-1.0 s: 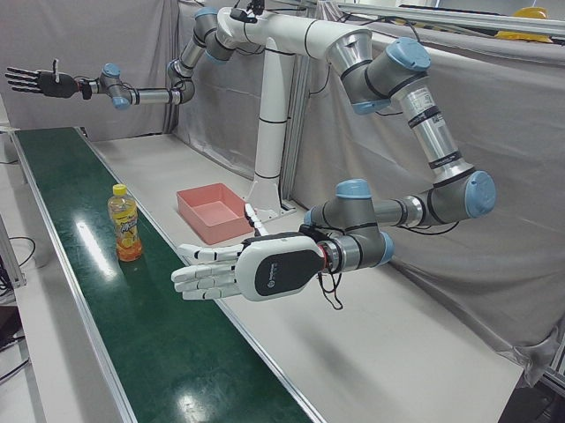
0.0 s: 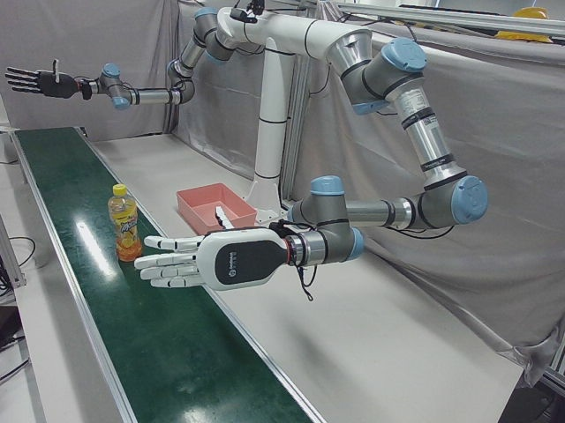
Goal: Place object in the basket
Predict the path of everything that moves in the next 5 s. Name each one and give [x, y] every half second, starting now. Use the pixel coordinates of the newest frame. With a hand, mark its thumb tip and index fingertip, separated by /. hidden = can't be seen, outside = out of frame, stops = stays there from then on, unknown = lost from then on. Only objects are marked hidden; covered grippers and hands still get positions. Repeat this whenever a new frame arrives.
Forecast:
orange drink bottle with yellow cap: [125, 225] [125, 225] [125, 225] [125, 225] [125, 225] [125, 223] [125, 222] [124, 220] [142, 206] [160, 191] [178, 176]
right white robot hand: [218, 208]/[145, 241] [196, 208]/[124, 238] [177, 201]/[104, 227] [166, 200]/[94, 225] [157, 201]/[87, 226] [150, 200]/[87, 220] [144, 197]/[90, 212] [138, 195]/[94, 204] [153, 182]/[114, 190] [168, 170]/[134, 177] [183, 158]/[154, 164]

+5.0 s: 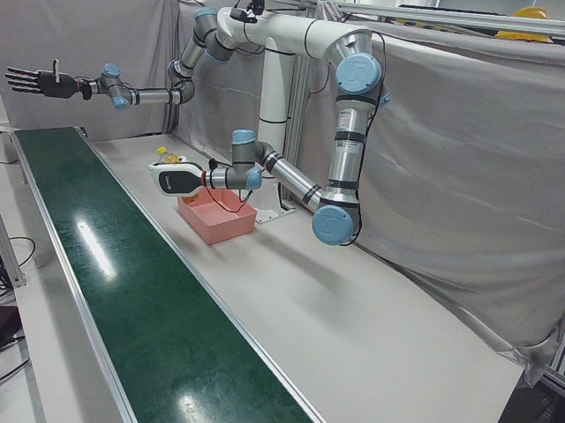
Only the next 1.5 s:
orange drink bottle with yellow cap: [178, 176] [191, 183] [205, 190] [215, 196]
right white robot hand: [183, 158]/[154, 164] [197, 160]/[167, 171] [211, 163]/[181, 177] [222, 165]/[191, 182]

